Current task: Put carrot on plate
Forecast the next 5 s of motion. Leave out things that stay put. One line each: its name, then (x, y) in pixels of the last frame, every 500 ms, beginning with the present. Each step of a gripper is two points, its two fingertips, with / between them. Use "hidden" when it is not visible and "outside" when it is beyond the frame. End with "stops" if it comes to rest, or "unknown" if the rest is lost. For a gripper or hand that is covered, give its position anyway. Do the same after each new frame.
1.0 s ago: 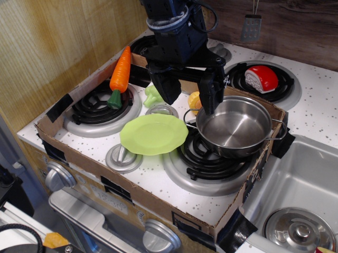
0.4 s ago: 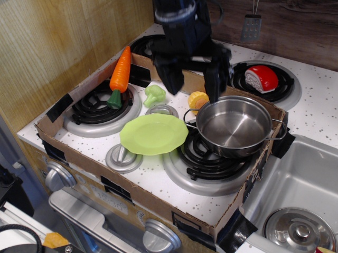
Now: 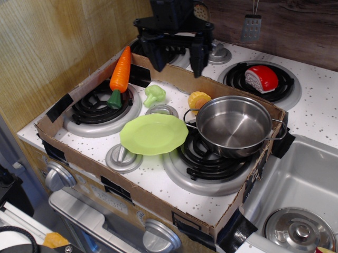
orange toy carrot: (120, 77) (120, 77) (120, 77) (120, 77) (120, 77) (120, 77) (121, 82) (119, 78) (120, 63) (129, 83) (143, 107)
black robot gripper: (160, 71)/(197, 77) (131, 68)/(171, 70) (119, 52)/(155, 57) (120, 57)/(154, 65) (115, 63)/(146, 75) (107, 76)/(137, 86) (109, 84)/(142, 94) (112, 76)/(134, 85) (110, 64)/(135, 72) (117, 88)/(145, 92) (132, 113)/(160, 118)

